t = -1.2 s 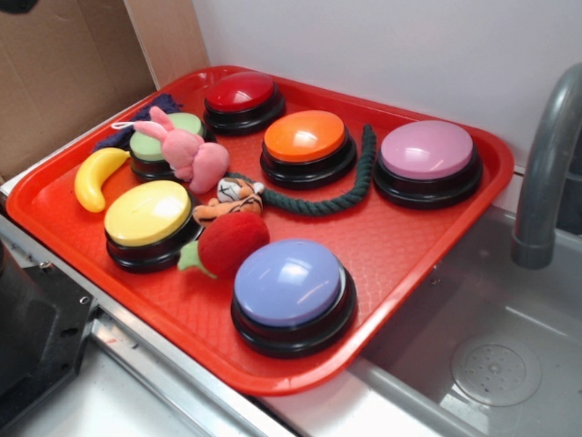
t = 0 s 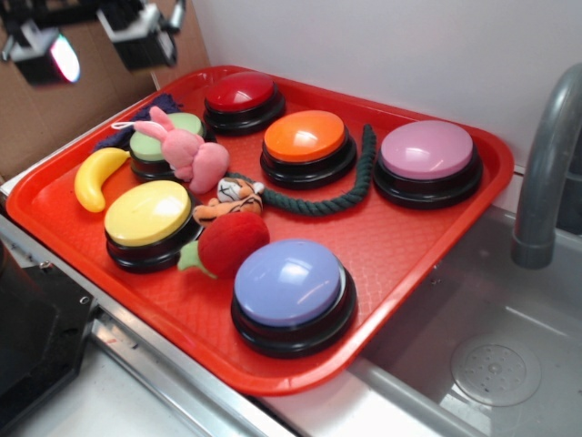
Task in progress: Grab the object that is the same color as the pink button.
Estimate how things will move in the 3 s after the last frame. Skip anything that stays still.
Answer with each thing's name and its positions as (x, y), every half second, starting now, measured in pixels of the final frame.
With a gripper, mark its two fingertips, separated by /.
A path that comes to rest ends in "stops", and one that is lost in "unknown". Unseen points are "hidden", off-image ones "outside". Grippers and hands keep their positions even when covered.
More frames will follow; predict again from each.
pink plush bunny: (187, 154) (187, 154) (187, 154) (188, 154) (189, 157) (183, 139) (170, 106)
robot's right gripper: (78, 75)/(154, 62) (102, 125)/(171, 97) (140, 149)/(202, 121) (160, 166)/(219, 139) (169, 164)/(213, 143) (165, 147)/(206, 138) (165, 86)/(202, 94)

